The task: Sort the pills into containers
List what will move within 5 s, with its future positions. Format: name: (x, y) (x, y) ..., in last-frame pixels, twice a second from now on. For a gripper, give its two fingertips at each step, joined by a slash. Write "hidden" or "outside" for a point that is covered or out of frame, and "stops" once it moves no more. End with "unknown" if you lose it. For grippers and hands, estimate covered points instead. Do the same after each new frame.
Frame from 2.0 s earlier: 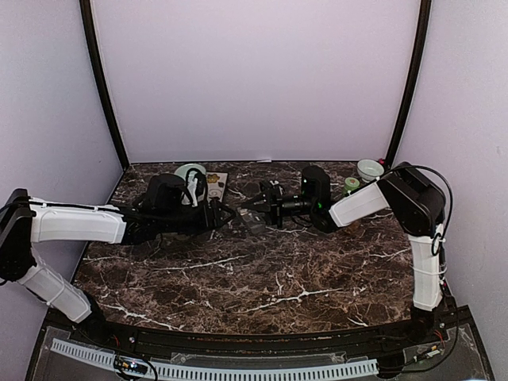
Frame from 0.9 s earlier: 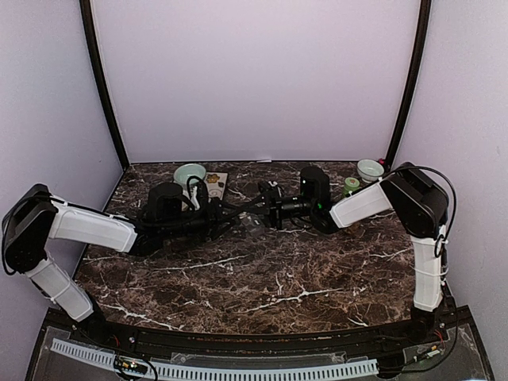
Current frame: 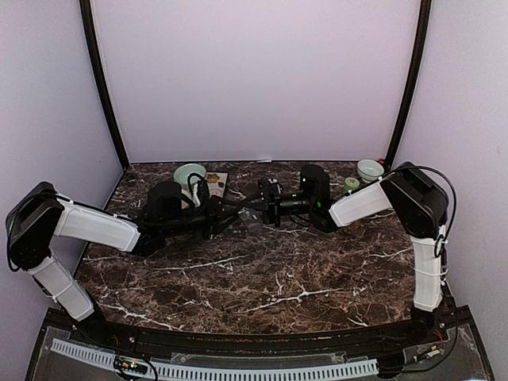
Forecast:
clear plastic pill organizer: (251, 220) (251, 220) (251, 220) (251, 224) (250, 229) (238, 237) (240, 238) (241, 246) (243, 262) stops
robot's left gripper: (238, 215)/(242, 207) (239, 215)/(241, 208) (239, 215)/(241, 208) (239, 216)/(241, 210) (236, 221)/(239, 216) (234, 225)/(235, 223) (228, 226)/(232, 221) (220, 242)/(225, 236) (215, 250)/(221, 244) (215, 255)/(221, 250) (215, 255)/(221, 250)
robot's right gripper: (239, 206)/(240, 213) (239, 205)/(240, 213) (239, 205)/(240, 215) (238, 206)/(240, 218) (237, 212)/(240, 224) (238, 223)/(241, 232) (238, 224)/(240, 230) (239, 232)/(240, 237) (240, 247)/(242, 252) (239, 250)/(243, 256) (240, 245)/(248, 249)

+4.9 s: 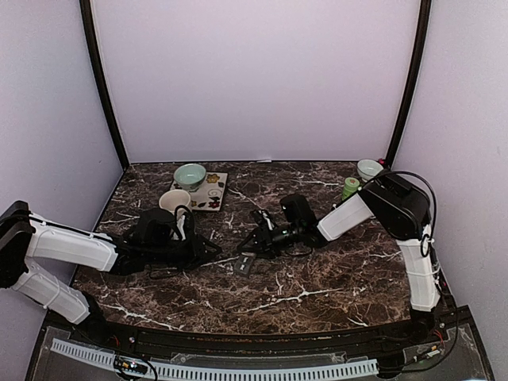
clear plastic pill organizer: (245, 264) (250, 254) stops
robot's left gripper: (215, 255)/(221, 250) (215, 255)/(221, 250) (216, 256)/(222, 252) (223, 259)/(230, 255) (232, 252)/(238, 249) (234, 256)/(238, 255) (240, 258)/(243, 256) (243, 261)/(247, 260) (239, 262)/(243, 260) (234, 261)/(238, 260) (234, 259)/(238, 258)
robot's right gripper: (240, 249)/(246, 254) (240, 239)/(253, 243) (244, 236)/(259, 238) (266, 236)/(285, 238) (273, 252)/(282, 252) (268, 248)/(275, 248) (263, 247)/(269, 247) (258, 247)/(266, 246) (258, 244)/(274, 243) (249, 235)/(265, 234) (244, 242)/(259, 241)

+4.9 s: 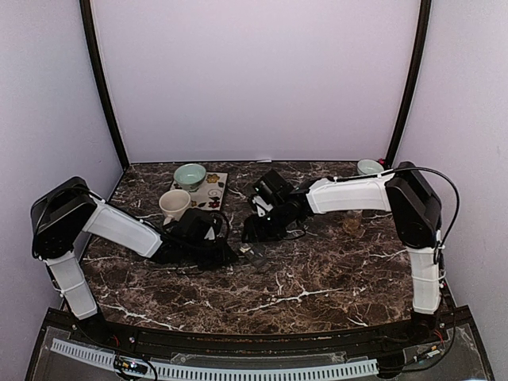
clear plastic pill organizer: (253, 255) (254, 256) (254, 256) (254, 256) (254, 256) (254, 256) (254, 256) (252, 256) (251, 256) (249, 256) (243, 260)
robot's right gripper: (243, 240)/(259, 240) (245, 246)/(260, 246) (245, 249)/(260, 248) (242, 249)/(256, 248) (243, 250)/(255, 250) (245, 251)/(254, 251) (245, 251)/(254, 251) (242, 252)/(252, 252) (243, 252)/(250, 253) (240, 252)/(250, 253) (237, 257)/(248, 258)

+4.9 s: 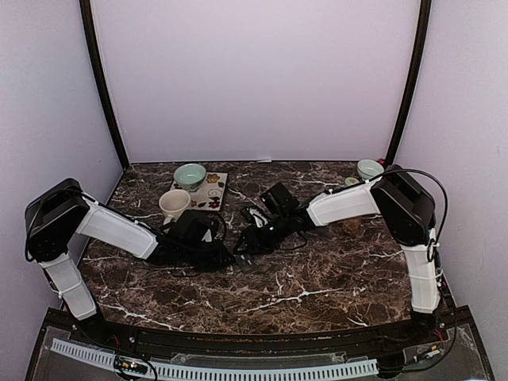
robot's left gripper: (228, 261)/(233, 259) (224, 261)/(230, 260) (221, 259)/(227, 257) (215, 259)/(222, 257) (221, 256)/(231, 255) (225, 252)/(234, 251) stops
robot's right gripper: (237, 256)/(248, 257) (237, 258)/(248, 259) (239, 257)/(252, 259) (257, 260)/(272, 261) (257, 276)/(275, 271) (251, 273)/(270, 267) (242, 266)/(262, 260) (233, 269)/(254, 261) (233, 269)/(253, 260) (235, 268)/(255, 261) (243, 266)/(259, 260)

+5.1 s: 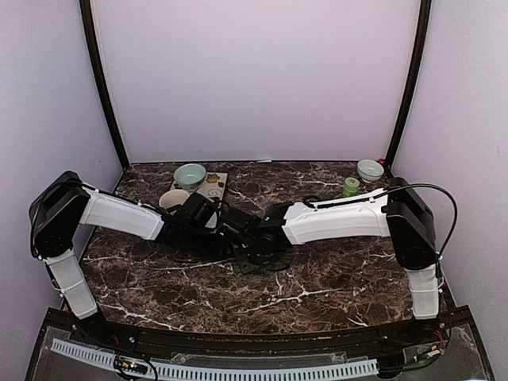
robot's left gripper: (227, 254)/(235, 253) (227, 253)/(236, 252) (229, 249)/(239, 248) (230, 250)/(239, 249) (231, 249)/(240, 248) (232, 248)/(241, 247) (232, 248)/(241, 247) (232, 248)/(241, 247) (230, 249)/(241, 246) (233, 247)/(243, 240) (233, 249)/(241, 241)
robot's right gripper: (244, 264)/(260, 258) (244, 260)/(262, 253) (239, 263)/(261, 255) (241, 263)/(259, 256) (245, 260)/(259, 255) (249, 255)/(258, 252) (254, 252)/(260, 250) (262, 254)/(266, 253) stops

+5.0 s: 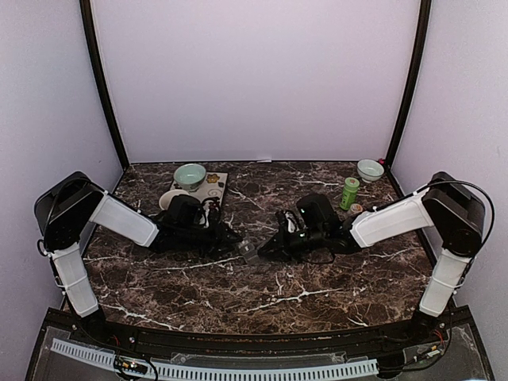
clear plastic pill organizer: (248, 250) (245, 246) (242, 242) (240, 238) (240, 234) (240, 233) (240, 234) (240, 235) (241, 239) (241, 248) (244, 254)
robot's left gripper: (233, 248)/(242, 239) (238, 240)/(244, 230) (239, 234)/(243, 226) (238, 231)/(241, 222) (236, 228)/(240, 217) (234, 227)/(237, 220) (235, 225)/(237, 219) (235, 225)/(238, 219) (226, 234)/(236, 220) (212, 240)/(226, 230) (210, 242)/(226, 235)
robot's right gripper: (260, 253)/(260, 253) (256, 244)/(256, 245) (253, 242)/(254, 242) (253, 240)/(254, 240) (253, 236)/(253, 237) (253, 237)/(253, 237) (253, 237)/(253, 237) (253, 238)/(253, 239) (254, 240)/(254, 241) (253, 249)/(254, 249) (258, 254)/(262, 257)

